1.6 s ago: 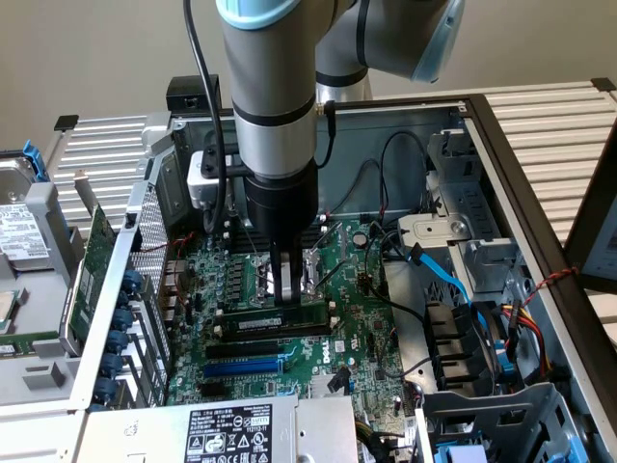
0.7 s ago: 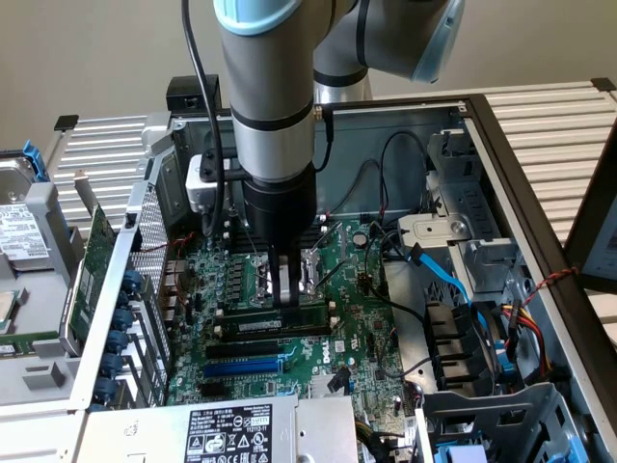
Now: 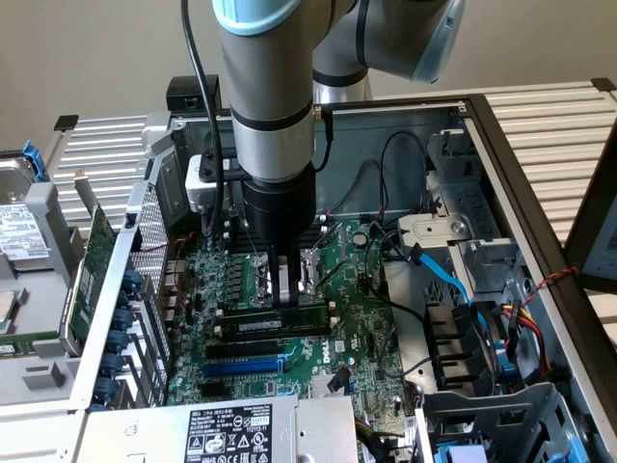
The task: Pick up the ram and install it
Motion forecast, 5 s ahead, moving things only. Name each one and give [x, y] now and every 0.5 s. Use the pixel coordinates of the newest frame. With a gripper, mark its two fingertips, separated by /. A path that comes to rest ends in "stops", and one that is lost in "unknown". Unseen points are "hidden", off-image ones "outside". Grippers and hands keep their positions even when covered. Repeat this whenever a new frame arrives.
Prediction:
black two-finger gripper: [289, 322]/[288, 317] [289, 322]/[288, 317] [289, 322]/[288, 317] [288, 321]/[287, 316] [288, 323]/[287, 314] [287, 323]/[285, 307] [284, 323]/[282, 298] [283, 318]/[281, 290] stops

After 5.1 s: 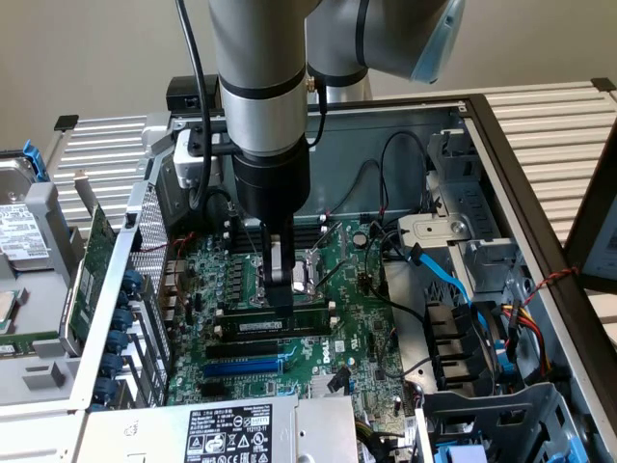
black two-finger gripper: [282, 315]/[281, 287] [282, 315]/[280, 288] [281, 314]/[279, 290] [280, 312]/[278, 294] [279, 309]/[277, 299] [278, 308]/[277, 302] [278, 310]/[277, 304] [279, 311]/[278, 306] stops

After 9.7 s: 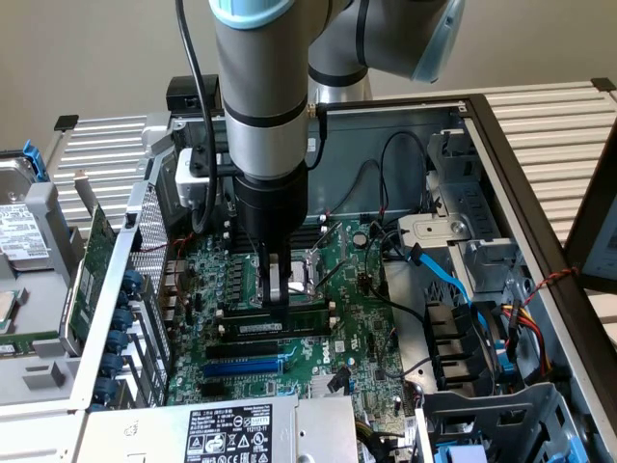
black two-finger gripper: [279, 318]/[278, 313] [279, 318]/[278, 313] [279, 318]/[278, 313] [279, 318]/[278, 313] [279, 318]/[278, 313] [278, 307]/[277, 302] [277, 298]/[276, 294] stops

